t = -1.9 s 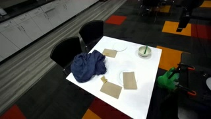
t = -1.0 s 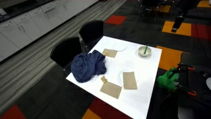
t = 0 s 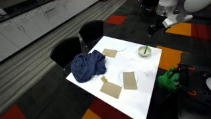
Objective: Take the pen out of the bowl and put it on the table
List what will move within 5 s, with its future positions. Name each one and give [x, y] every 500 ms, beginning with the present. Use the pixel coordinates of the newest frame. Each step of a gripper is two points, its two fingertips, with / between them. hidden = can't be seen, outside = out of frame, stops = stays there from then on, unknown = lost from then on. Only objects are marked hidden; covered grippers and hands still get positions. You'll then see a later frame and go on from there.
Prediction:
gripper: [161, 34]/[150, 38] [156, 38]/[145, 39] [157, 41]/[146, 41] [157, 42]/[147, 42] [154, 45]/[144, 45] [151, 48]/[145, 47] [151, 49]/[145, 48] [150, 49]/[144, 49] [150, 50]/[144, 49] [147, 50]/[144, 50] [145, 49]/[144, 49]

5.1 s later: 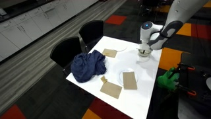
green pen: [144, 50] [143, 47] [139, 38] [137, 36] [136, 39] [135, 43] [133, 45] [130, 47] [128, 50] [128, 54] [128, 57]
gripper: [145, 48]/[144, 48] [144, 39]/[143, 39] [140, 33]/[139, 33] [136, 33]/[135, 33] [136, 37]/[135, 37] [136, 42]/[134, 42] [135, 42]/[134, 42] [132, 44]/[131, 44] [128, 49]/[127, 49] [128, 53]/[127, 54] [129, 56]/[127, 56]

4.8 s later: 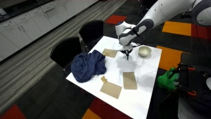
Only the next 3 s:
gripper: [128, 55]/[127, 55] [130, 56]/[126, 56] [131, 54]/[123, 55] [126, 50]/[118, 50] [124, 45]/[115, 43] [126, 41]/[117, 38] [126, 39]/[117, 37]

